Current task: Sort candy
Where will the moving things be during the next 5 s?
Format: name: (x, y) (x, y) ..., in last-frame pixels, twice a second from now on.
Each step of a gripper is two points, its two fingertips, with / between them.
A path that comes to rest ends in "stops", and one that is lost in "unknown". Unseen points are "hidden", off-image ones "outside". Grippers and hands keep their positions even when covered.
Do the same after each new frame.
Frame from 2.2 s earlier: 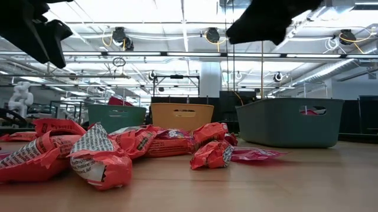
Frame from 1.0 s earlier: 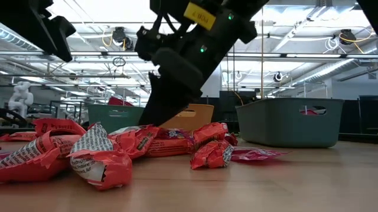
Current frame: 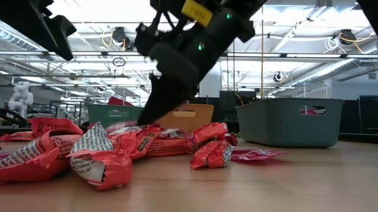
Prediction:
red Skittles packet: (130, 131) (130, 74) (142, 71) (155, 91) hidden hidden hidden hidden hidden hidden hidden
robot's left gripper: (72, 60)/(56, 51) (72, 60)/(56, 51) (78, 57)/(63, 49) (79, 57)/(64, 49) (81, 53)/(66, 44) (81, 52)/(67, 43) (82, 50)/(68, 40) (83, 49)/(69, 38) stops
robot's right gripper: (141, 122)/(141, 122) (146, 49)/(146, 49) (145, 48)/(145, 48) (120, 72)/(120, 72) (136, 72)/(136, 72) (145, 76)/(145, 76) (170, 58)/(170, 58) (199, 50)/(199, 50) (202, 56)/(202, 56) (206, 64)/(210, 65) (201, 59)/(207, 63)

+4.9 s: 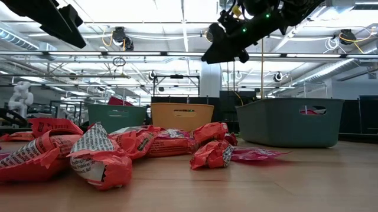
red Skittles packet: hidden hidden hidden hidden hidden hidden (182, 109) (160, 81) (136, 69) (122, 81) (118, 93)
robot's right gripper: (202, 59)/(207, 62) (198, 56)/(209, 62) (182, 72)/(191, 76) (183, 111)/(188, 112) (183, 129)/(188, 129) (185, 126)/(186, 126) (183, 95)/(183, 95) (171, 70)/(171, 70) (149, 54)/(149, 54) (129, 78)/(129, 78) (129, 80)/(129, 80)

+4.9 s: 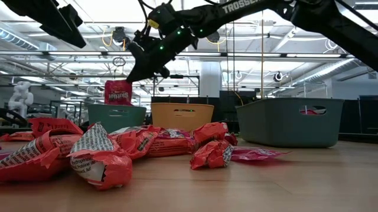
robot's left gripper: (85, 47)/(70, 35) (85, 47)/(70, 35) (87, 43)/(73, 30) (88, 41)/(74, 27) (87, 41)/(73, 28) (87, 41)/(73, 27) (88, 41)/(74, 27) (88, 41)/(73, 27) (88, 40)/(74, 26) (96, 27)/(84, 7) (102, 27)/(93, 9)
robot's right gripper: (129, 80)/(129, 80) (135, 82)/(137, 83) (139, 75)/(141, 76) (150, 57)/(152, 58) (165, 55)/(171, 56) (206, 53)/(210, 58) (243, 89)/(246, 93) (233, 72)/(238, 86) (229, 67)/(235, 85) stops

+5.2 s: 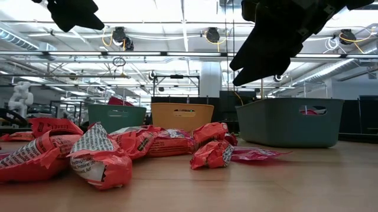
small orange wrapped candy: hidden hidden hidden hidden hidden hidden hidden hidden hidden (80, 121) (128, 85)
robot's left gripper: (103, 28)/(97, 11) (111, 44)/(108, 31) (114, 43)/(112, 31) (114, 46)/(110, 26) (103, 64)/(110, 46) (75, 93)/(98, 87) (54, 119)/(80, 124) (59, 131)/(84, 138) (61, 133)/(76, 138) (62, 128)/(69, 131) (125, 84)/(129, 84)

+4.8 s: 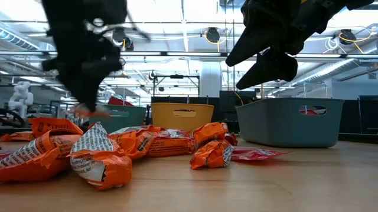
small orange wrapped candy: (90, 111) (184, 47) (250, 48) (255, 75) (258, 91) hidden hidden hidden hidden hidden hidden
robot's left gripper: (89, 108)/(95, 109) (182, 46)/(186, 43) (247, 51)/(252, 48) (263, 71)/(268, 68) (253, 81)/(265, 76) (209, 54)/(218, 47) (125, 86)/(132, 82) (59, 96)/(63, 91) (40, 113)/(46, 111) (29, 119)/(32, 119) (22, 129)/(24, 134)
robot's right gripper: (227, 65)/(238, 87) (269, 46)/(262, 85) (287, 28)/(272, 73) (295, 25)/(276, 72) (291, 17)/(273, 67) (290, 19)/(272, 67) (281, 23)/(266, 69) (268, 31)/(258, 72) (264, 34)/(255, 72) (263, 34)/(255, 72) (253, 39)/(249, 75)

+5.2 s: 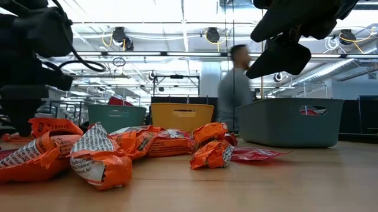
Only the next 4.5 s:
small orange wrapped candy: (20, 137) (19, 137) (78, 107) (137, 77) (200, 52) (248, 47) hidden hidden hidden hidden
robot's left gripper: (22, 134)/(25, 139) (19, 137)/(21, 141) (40, 123)/(43, 123) (119, 71)/(124, 63) (200, 51)/(205, 43) (258, 64)/(266, 58) (262, 94)/(274, 86) (239, 81)/(252, 71) (186, 59)/(191, 49) (104, 64)/(103, 51)
robot's right gripper: (251, 41)/(248, 75) (251, 41)/(248, 75) (251, 41)/(248, 75) (249, 42)/(247, 76) (245, 42)/(244, 76) (255, 38)/(249, 76) (258, 38)/(251, 76) (258, 38)/(251, 77) (251, 40)/(246, 76) (234, 20)/(230, 61)

